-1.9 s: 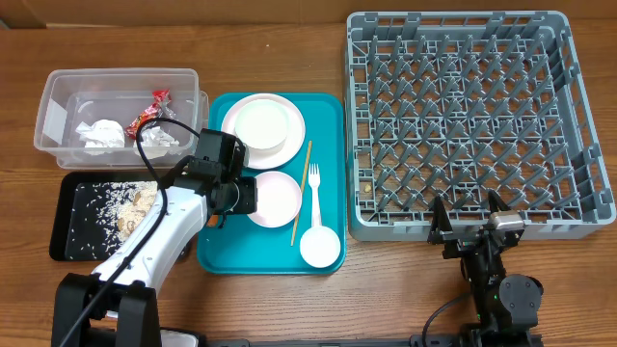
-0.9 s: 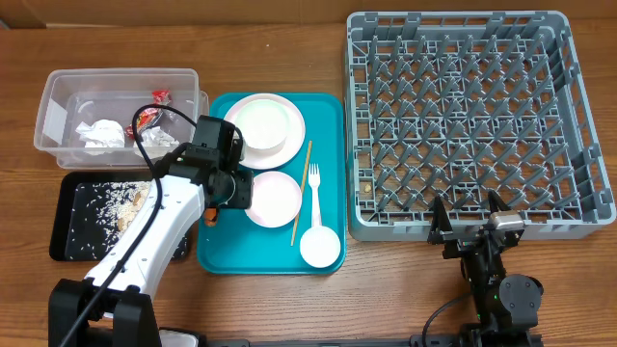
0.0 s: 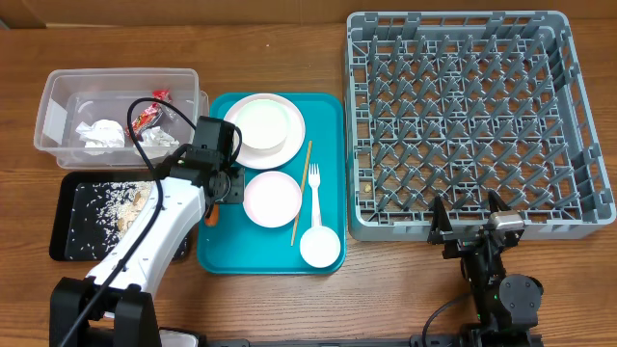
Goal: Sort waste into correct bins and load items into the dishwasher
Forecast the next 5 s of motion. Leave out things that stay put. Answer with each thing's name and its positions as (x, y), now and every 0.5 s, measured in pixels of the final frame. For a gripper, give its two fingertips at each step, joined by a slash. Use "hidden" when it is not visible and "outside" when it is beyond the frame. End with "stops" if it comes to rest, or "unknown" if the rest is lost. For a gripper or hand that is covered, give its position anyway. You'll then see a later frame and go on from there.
orange carrot: (216, 201) (216, 201) (216, 201) (216, 202) (219, 202) (219, 199) (218, 186) (211, 170) (142, 185) (128, 200) (132, 213)
robot's left gripper: (213, 187)/(231, 187) (207, 189)/(228, 189) (207, 189)/(228, 189) (208, 198)/(226, 199) (209, 202)/(225, 203) (212, 204)/(221, 205) (209, 184)/(219, 184) (202, 169)/(212, 167) (132, 184)/(142, 178) (117, 214)/(125, 207) (129, 225)/(135, 218)

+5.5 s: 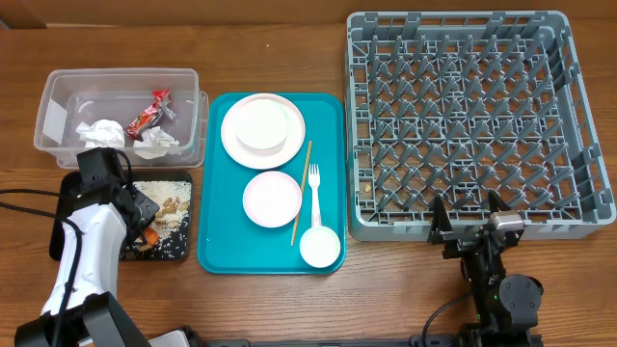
robot's left gripper: (132, 229)/(139, 221) (129, 230)/(140, 218) (126, 213)/(133, 206) (176, 193)/(205, 168) (222, 194)/(259, 178) (245, 199)/(286, 192) (244, 201)/(285, 194) (245, 195)/(286, 188) (247, 196)/(273, 192) (230, 200)/(240, 199) (228, 204)/(243, 201)
robot's right gripper: (437, 197)/(488, 192) (437, 197)/(488, 192) (437, 197)/(488, 192) (437, 197)/(488, 192) (437, 197)/(488, 192) (437, 197)/(488, 192) (438, 199)/(489, 191) (451, 169)/(506, 160) (440, 168)/(463, 162) (416, 185)/(435, 183) (398, 188)/(419, 182)

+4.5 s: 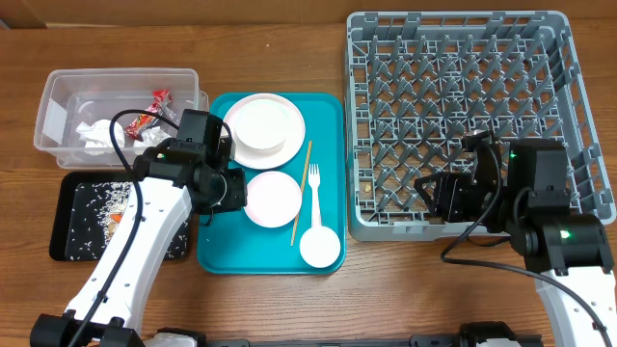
pink bowl: (272, 199) (272, 199) (272, 199) (272, 199) (273, 199) (274, 199) (275, 198) (290, 176) (313, 166) (331, 175) (331, 175)
robot's left gripper: (230, 200)/(240, 199) (228, 204)/(243, 201) (238, 208)/(250, 205) (245, 205)/(248, 204) (243, 206)/(249, 204) (243, 207)/(250, 205) (247, 205)/(247, 205) (245, 177)/(246, 177) (287, 167)/(287, 167) (299, 171)/(299, 171) (299, 171)/(299, 171)
robot's right gripper: (416, 185)/(435, 183) (398, 188)/(419, 182) (396, 180)/(418, 174) (396, 180)/(418, 175) (393, 181)/(421, 174) (393, 181)/(421, 174) (393, 180)/(421, 172) (403, 169)/(429, 163) (408, 167)/(435, 165) (361, 183)/(390, 174) (350, 166)/(372, 160)

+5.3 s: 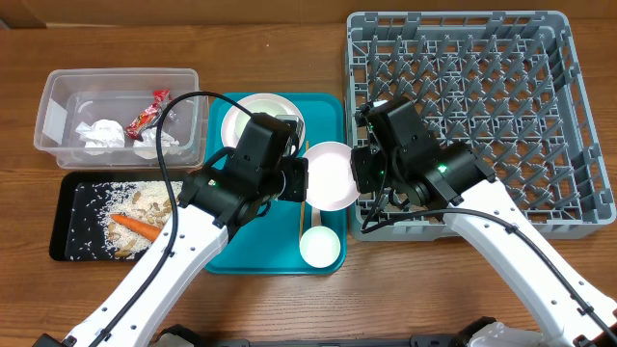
pink bowl: (331, 175) (331, 175) (332, 174) (330, 175) (330, 175) (330, 175) (331, 174) (331, 173) (339, 143) (412, 56) (437, 29)
robot's left gripper: (299, 171)/(299, 171) (299, 171)/(299, 171) (299, 171)/(299, 171) (298, 170)/(298, 170) (297, 170)/(298, 170) (297, 170)/(298, 170) (298, 170)/(298, 170) (288, 169)/(309, 173) (270, 142)/(323, 156) (267, 148)/(320, 163) (267, 148)/(320, 163)
robot's right gripper: (353, 165)/(369, 161) (352, 164)/(364, 161) (349, 152)/(360, 149) (356, 164)/(366, 161) (356, 165)/(366, 162) (356, 167)/(367, 164) (360, 166)/(361, 166) (361, 167)/(361, 167) (375, 128)/(375, 128) (448, 44)/(448, 44) (470, 15)/(470, 15)

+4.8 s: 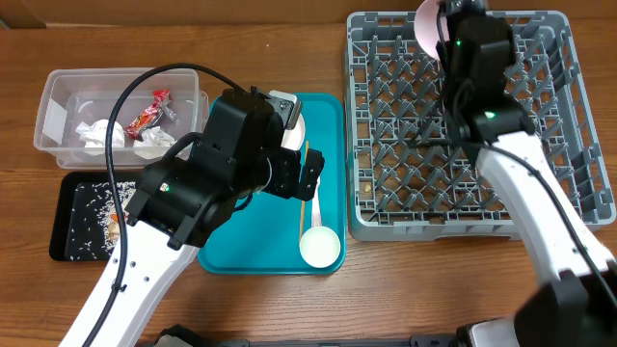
pink bowl: (440, 29) (432, 29) (427, 34) (420, 33) (416, 31) (401, 46) (394, 61) (388, 68) stops
robot's left gripper: (267, 148)/(320, 163) (267, 148)/(320, 163) (267, 148)/(320, 163) (267, 148)/(320, 163) (267, 148)/(320, 163) (267, 148)/(320, 163) (267, 148)/(320, 163) (267, 148)/(320, 163) (267, 148)/(320, 163) (268, 147)/(321, 161) (262, 132)/(317, 146)
robot's right gripper: (481, 20)/(481, 20) (454, 22)/(454, 22) (446, 26)/(446, 26) (440, 31)/(440, 31) (439, 43)/(443, 41) (419, 61)/(423, 57) (426, 69)/(441, 55) (415, 74)/(454, 49) (415, 93)/(451, 91) (407, 123)/(446, 130) (408, 125)/(442, 131)

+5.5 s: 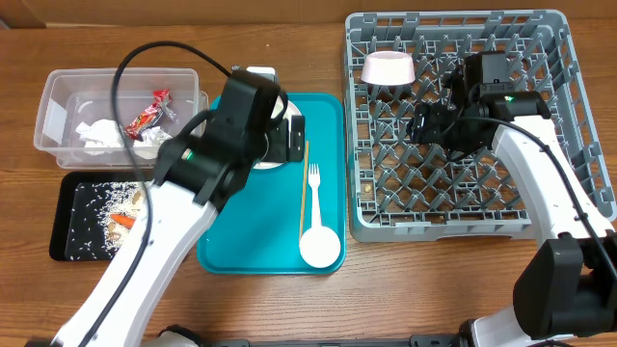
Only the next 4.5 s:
white bowl: (261, 124) (261, 124) (261, 124) (261, 124) (264, 127) (266, 125) (273, 124) (280, 122) (296, 128) (309, 136)
robot's left gripper: (239, 125)/(294, 127) (232, 135)/(274, 127) (240, 145)/(266, 135) (244, 147)/(264, 139) (248, 146)/(259, 141) (250, 148)/(259, 143) (254, 148)/(254, 148) (249, 130)/(249, 130) (265, 135)/(265, 135) (287, 144)/(287, 143)
robot's right gripper: (408, 129)/(442, 136) (408, 131)/(443, 138) (408, 131)/(443, 138) (408, 131)/(443, 138) (408, 131)/(443, 138) (407, 131)/(443, 138) (407, 130)/(443, 137) (395, 131)/(426, 136) (364, 136)/(392, 137) (337, 139)/(364, 133)

